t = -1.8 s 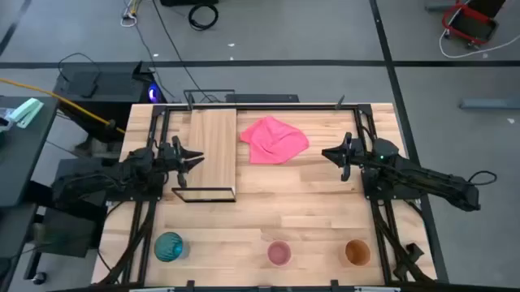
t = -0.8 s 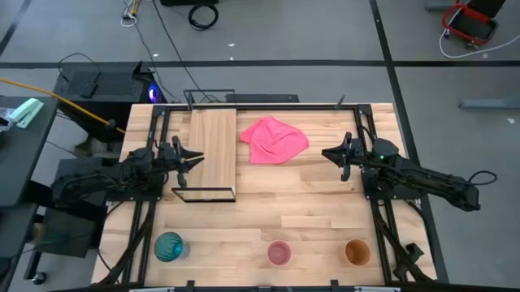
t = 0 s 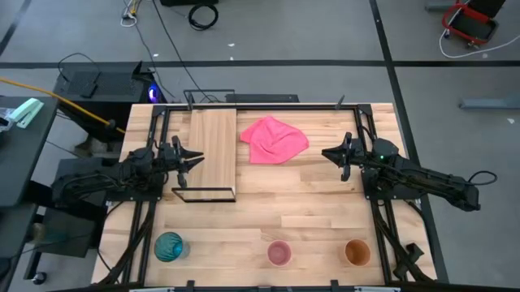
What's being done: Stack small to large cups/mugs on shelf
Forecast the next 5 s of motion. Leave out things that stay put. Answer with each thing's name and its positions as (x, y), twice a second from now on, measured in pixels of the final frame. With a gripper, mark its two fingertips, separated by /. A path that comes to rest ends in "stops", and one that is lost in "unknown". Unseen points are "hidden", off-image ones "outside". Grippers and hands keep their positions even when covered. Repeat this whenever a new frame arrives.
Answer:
robot's left gripper: (204, 154)/(205, 158) (201, 149)/(201, 152) (190, 141)/(189, 144) (179, 130)/(178, 132) (156, 122)/(154, 125) (193, 130)/(192, 133) (203, 137)/(203, 139) (206, 137)/(207, 139) (201, 134)/(202, 136) (188, 133)/(190, 134) (185, 128)/(186, 130)
robot's right gripper: (322, 152)/(322, 150) (322, 152)/(322, 150) (322, 152)/(322, 150) (333, 138)/(332, 137) (371, 113)/(369, 111) (343, 122)/(341, 120) (334, 142)/(332, 140) (310, 205)/(309, 204) (297, 220)/(297, 217) (293, 232)/(294, 229) (285, 237)/(287, 232)

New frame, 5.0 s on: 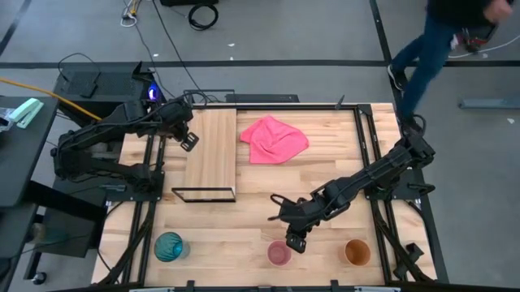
pink cup: (279, 253) (279, 253) (279, 253) (279, 253) (279, 253) (279, 253) (279, 253) (278, 250) (282, 232) (295, 177) (288, 144)
robot's right gripper: (285, 237)/(287, 232) (285, 237)/(285, 231) (289, 225)/(287, 217) (303, 261)/(302, 253) (285, 248)/(286, 241) (282, 247)/(282, 240) (284, 246)/(284, 240) (280, 239)/(280, 238) (280, 223)/(280, 223) (304, 164)/(304, 164) (302, 131)/(302, 131)

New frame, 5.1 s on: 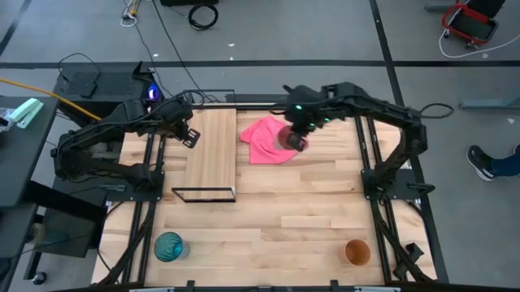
pink cup: (286, 139) (265, 161) (257, 170) (254, 169) (252, 169) stops
robot's left gripper: (185, 129)/(186, 130) (184, 129)/(187, 130) (184, 129)/(187, 131) (184, 129)/(187, 131) (184, 129)/(187, 131) (184, 129)/(187, 131) (184, 129)/(188, 131) (210, 128)/(213, 130) (241, 153)/(243, 155) (242, 159)/(244, 162) (243, 160)/(245, 162)
robot's right gripper: (291, 130)/(291, 130) (265, 153)/(265, 153) (258, 162)/(258, 162) (255, 160)/(255, 160) (255, 161)/(255, 160) (253, 162)/(254, 158) (253, 159)/(254, 155) (270, 151)/(271, 147) (311, 139)/(313, 134) (329, 146)/(331, 141) (322, 163)/(324, 159)

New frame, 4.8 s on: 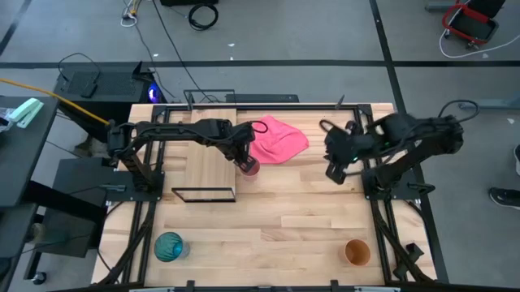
pink cup: (249, 169) (250, 168) (250, 165) (244, 140) (225, 116) (215, 111) (210, 116) stops
robot's left gripper: (242, 159)/(245, 162) (242, 161)/(244, 162) (248, 161)/(248, 161) (235, 130)/(235, 130) (213, 107)/(213, 107) (208, 103)/(208, 103) (203, 107)/(203, 107) (206, 107)/(206, 107) (205, 113)/(205, 113) stops
robot's right gripper: (324, 158)/(326, 153) (320, 166)/(323, 161) (318, 166)/(320, 161) (323, 170)/(325, 165) (330, 172)/(331, 167) (324, 164)/(326, 160) (321, 160)/(324, 156) stops

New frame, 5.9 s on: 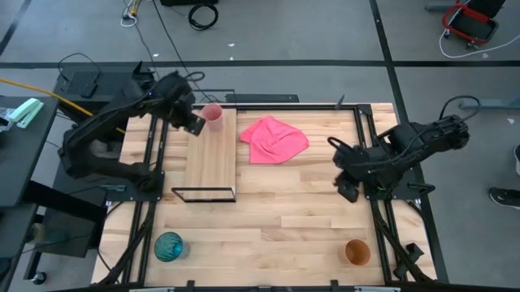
orange-brown cup: (355, 252) (355, 252) (355, 252) (355, 252) (355, 252) (355, 252) (351, 249) (337, 218) (319, 169) (291, 150) (271, 157)
robot's left gripper: (197, 125)/(200, 127) (200, 142)/(203, 145) stops
robot's right gripper: (334, 185)/(335, 181) (372, 220)/(374, 215) (367, 242)/(370, 239) (366, 242)/(369, 238) (363, 246)/(366, 243) (361, 248)/(364, 244) (360, 244)/(360, 244) (346, 224)/(346, 224) (328, 156)/(328, 156) (294, 138)/(294, 138) (268, 151)/(268, 151)

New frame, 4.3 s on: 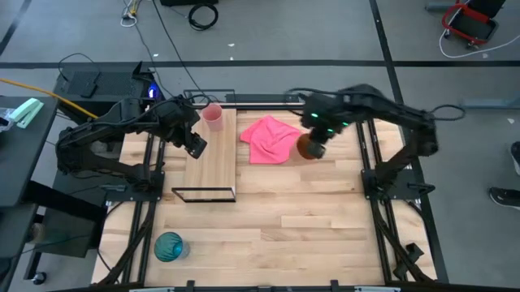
orange-brown cup: (305, 148) (276, 153) (264, 162) (257, 169) stops
robot's left gripper: (201, 144)/(204, 146) (201, 141)/(203, 143) (200, 140)/(203, 142) (200, 139)/(203, 141) (200, 139)/(203, 141) (200, 139)/(203, 141) (201, 141)/(204, 143) (223, 147)/(226, 149) (247, 155)/(251, 159) (247, 157)/(252, 162) (248, 160)/(253, 165)
robot's right gripper: (311, 139)/(311, 138) (274, 146)/(274, 145) (261, 157)/(261, 156) (257, 158)/(257, 158) (261, 162)/(261, 162) (261, 163)/(261, 163) (260, 164)/(261, 160) (267, 153)/(269, 149) (305, 149)/(307, 144) (323, 171)/(326, 165) (318, 177)/(321, 171)

